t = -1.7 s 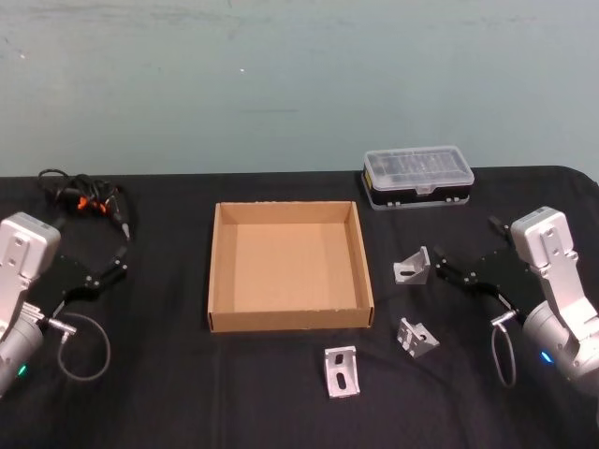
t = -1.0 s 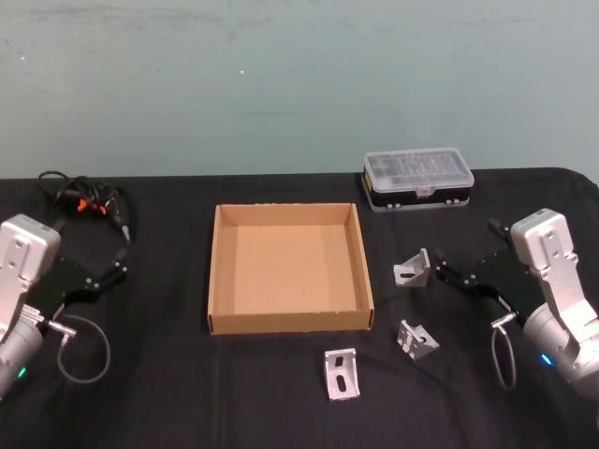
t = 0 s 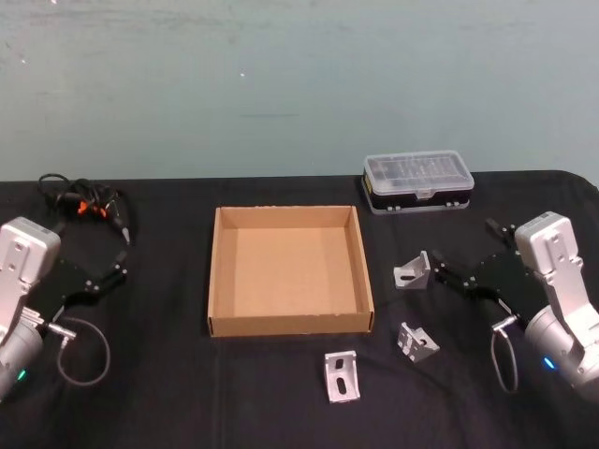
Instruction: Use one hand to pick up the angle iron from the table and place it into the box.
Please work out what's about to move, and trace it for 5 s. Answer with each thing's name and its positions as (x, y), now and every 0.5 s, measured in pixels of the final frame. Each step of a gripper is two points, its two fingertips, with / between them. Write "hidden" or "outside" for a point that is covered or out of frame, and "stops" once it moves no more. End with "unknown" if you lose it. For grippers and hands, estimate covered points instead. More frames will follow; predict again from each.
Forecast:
silver metal angle bracket: (416, 340) (416, 340) (416, 340) (416, 340) (416, 340) (416, 340) (416, 340) (417, 339) (417, 339) (417, 339) (407, 318)
robot's right gripper: (437, 250)/(489, 220) (424, 260)/(476, 228) (410, 300)/(456, 262) (402, 332)/(447, 293) (397, 348)/(441, 309) (392, 349)/(435, 312) (390, 351)/(433, 315) (390, 351)/(432, 315) (399, 342)/(423, 321) (411, 335)/(416, 331) (412, 334)/(416, 330)

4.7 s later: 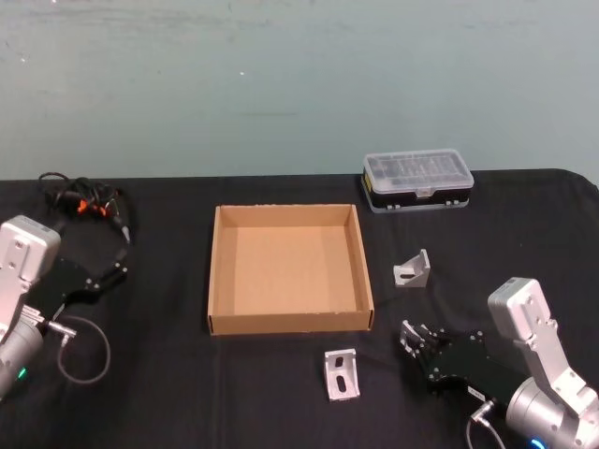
silver metal angle bracket: (417, 339) (401, 304) (384, 269) (364, 241) (333, 236) (316, 242) (314, 245) (299, 266) (290, 279) stops
robot's right gripper: (412, 335)/(416, 331) (412, 327)/(416, 323) (391, 273)/(395, 269) (360, 236)/(364, 232) (326, 225)/(330, 221) (309, 237)/(312, 233) (307, 239)/(311, 235) (304, 240)/(313, 231) (295, 249)/(319, 222) (298, 254)/(331, 215) (316, 297)/(344, 250)

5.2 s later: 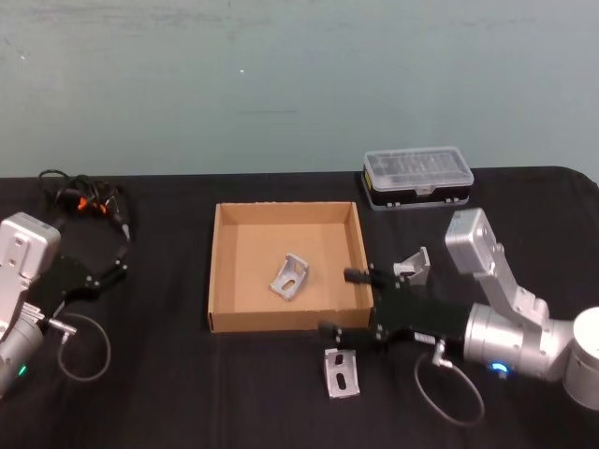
silver metal angle bracket: (342, 374) (342, 374) (342, 374) (342, 374) (341, 373) (336, 369) (335, 362) (334, 355) (332, 337) (330, 311) (328, 285)
robot's right gripper: (322, 324)/(347, 274) (328, 363)/(350, 310) (325, 373)/(347, 321) (323, 372)/(346, 321) (325, 366)/(343, 325) (332, 353)/(339, 337) (337, 348)/(339, 343) (337, 345)/(339, 341) (337, 277)/(340, 273) (338, 240)/(340, 236) (332, 250)/(335, 246)

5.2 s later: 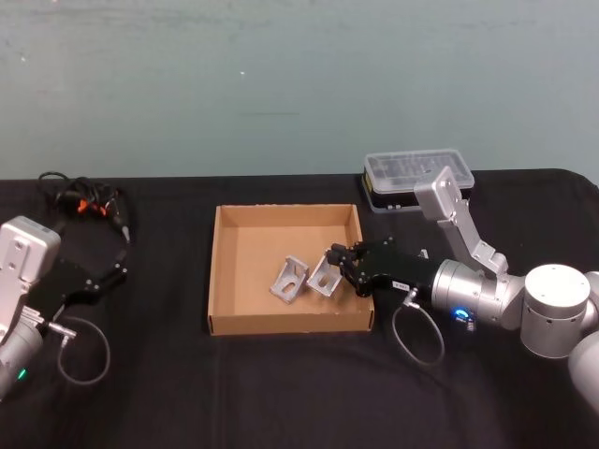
robot's right gripper: (331, 251)/(334, 248) (331, 251)/(334, 247) (322, 258)/(338, 238) (317, 265)/(346, 230) (341, 242)/(379, 210) (370, 249)/(414, 226) (400, 250)/(448, 234) (401, 255)/(448, 243) (398, 261)/(444, 250) (398, 261)/(443, 250) (404, 258)/(435, 251)

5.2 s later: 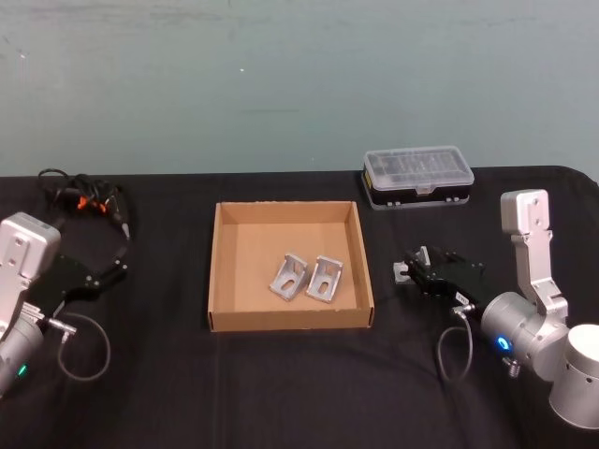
silver metal angle bracket: (413, 269) (409, 271) (405, 273) (390, 262) (359, 233) (317, 222) (294, 221) (292, 221) (292, 222) (291, 229) (291, 229)
robot's right gripper: (408, 257)/(432, 252) (420, 257)/(424, 256) (420, 256)/(424, 256) (415, 246)/(419, 245) (389, 208)/(393, 207) (329, 202)/(333, 200) (305, 201)/(308, 199) (304, 203)/(307, 201) (303, 203)/(308, 199) (292, 208)/(315, 193) (285, 214)/(325, 188)

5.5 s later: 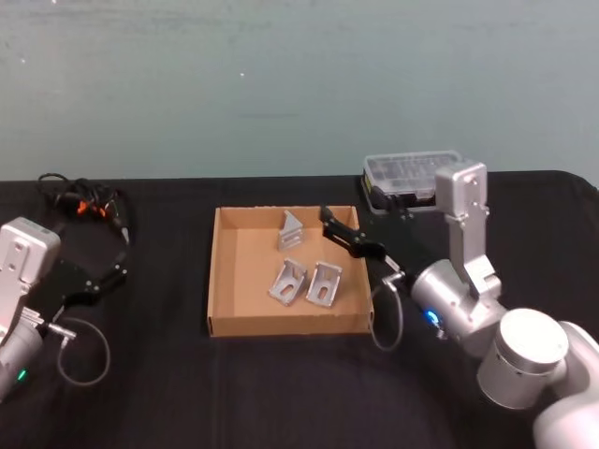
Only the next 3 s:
robot's right gripper: (324, 209)/(373, 189) (361, 238)/(411, 225) (364, 241)/(415, 229) stops

